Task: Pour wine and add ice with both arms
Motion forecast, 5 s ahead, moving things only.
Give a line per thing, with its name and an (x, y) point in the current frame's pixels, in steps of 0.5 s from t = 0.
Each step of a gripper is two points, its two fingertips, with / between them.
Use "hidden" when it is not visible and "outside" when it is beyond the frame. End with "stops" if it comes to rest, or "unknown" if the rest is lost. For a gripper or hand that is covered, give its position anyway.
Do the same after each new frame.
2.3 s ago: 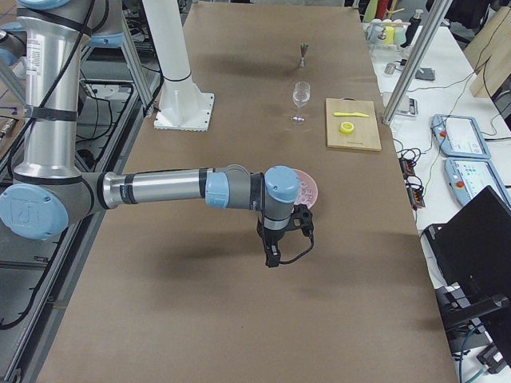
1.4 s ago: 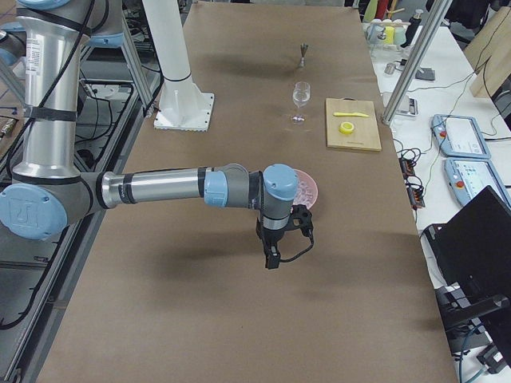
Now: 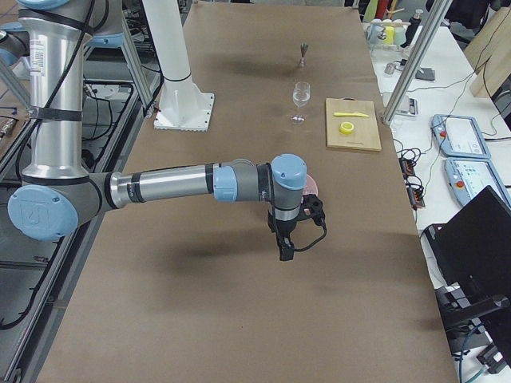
robot's left gripper: outside outside outside outside (304, 2)/(300, 9) (299, 11)/(297, 20) (296, 15)/(297, 26) (298, 28)/(304, 37) (301, 31)/(309, 39) (302, 37)/(310, 45) (302, 39)/(310, 48)

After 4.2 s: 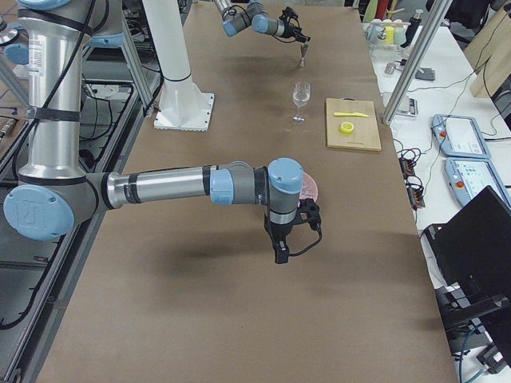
steel jigger: (303, 55) (303, 55) (303, 55) (303, 55) (303, 55) (304, 55) (304, 54) (305, 54) (301, 56) (294, 61) (290, 63)
robot's left gripper: (301, 33)/(309, 41) (302, 38)/(310, 47) (302, 40)/(310, 49) (303, 47)/(310, 56) (302, 52)/(309, 61) (304, 54)/(309, 59) (306, 56)/(308, 58) (308, 56)/(310, 58) (309, 61)/(309, 64) (299, 70)/(297, 72) (294, 70)/(291, 72)

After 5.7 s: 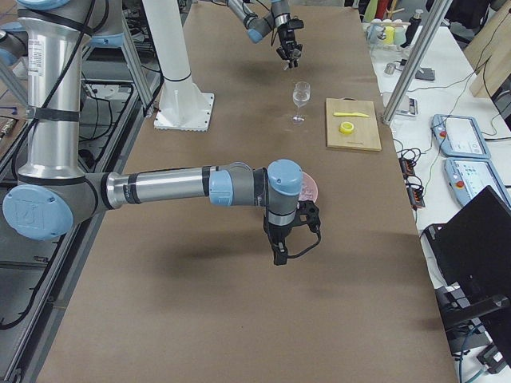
steel jigger: (292, 60) (292, 64) (292, 67) (294, 68) (295, 70) (296, 71) stops
robot's left gripper: (296, 70)/(291, 71) (296, 74)/(292, 75) (295, 79)/(290, 80) (294, 83)/(289, 84) (296, 82)/(291, 84) (297, 82)/(292, 83) (299, 81)/(294, 83) (298, 82)/(294, 84) (298, 82)/(293, 84) (299, 83)/(294, 85) (302, 80)/(297, 83)

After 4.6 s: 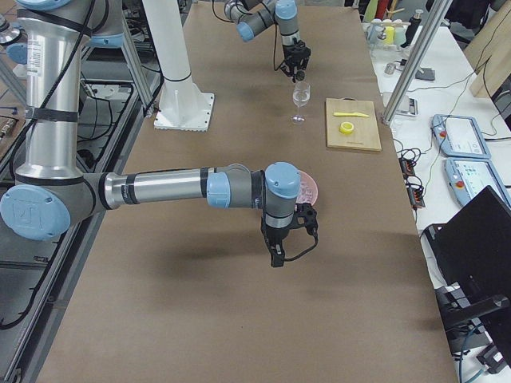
steel jigger: (298, 73) (300, 73) (301, 72) (301, 72) (303, 69) (303, 70) (301, 72) (300, 72) (300, 72) (303, 68) (311, 58)
robot's left gripper: (299, 82)/(294, 84) (303, 80)/(298, 82) (305, 79)/(300, 81) (305, 80)/(300, 82) (308, 76)/(303, 79) (309, 76)/(304, 78) (307, 77)/(302, 79) (307, 76)/(302, 79) (307, 77)/(302, 79) (308, 79)/(303, 81) (317, 69)/(312, 71)

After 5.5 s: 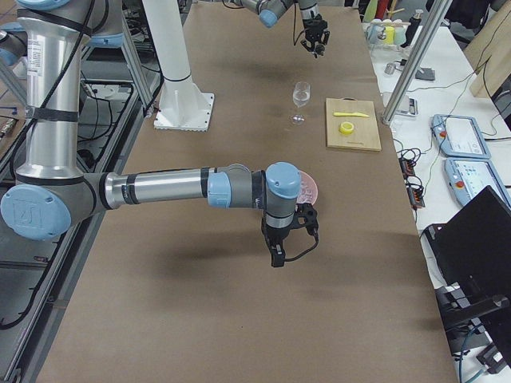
steel jigger: (318, 49) (312, 45) (307, 45) (304, 52) (300, 46) (301, 47) (301, 48) stops
robot's left gripper: (321, 58)/(316, 60) (313, 53)/(309, 55) (311, 50)/(308, 52) (308, 57)/(308, 59) (304, 47)/(304, 50) (306, 42)/(307, 44) (306, 48)/(306, 51) (304, 52)/(305, 55) (304, 52)/(305, 55) (302, 47)/(304, 54) (305, 38)/(306, 45)

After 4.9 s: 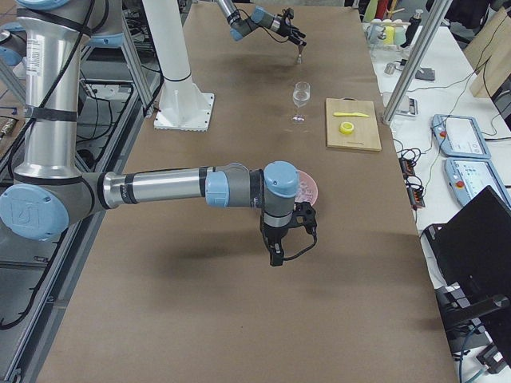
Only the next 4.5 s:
robot's left gripper: (305, 40)/(305, 47) (306, 26)/(305, 34) outside/(302, 5) outside outside outside stops
robot's right gripper: (269, 237)/(274, 264) (269, 237)/(274, 264) (268, 237)/(274, 264) (269, 237)/(275, 263) (270, 236)/(276, 263) (278, 218)/(282, 243) (287, 191)/(285, 213) (289, 184)/(286, 202) (292, 181)/(289, 197) (291, 190)/(289, 200)

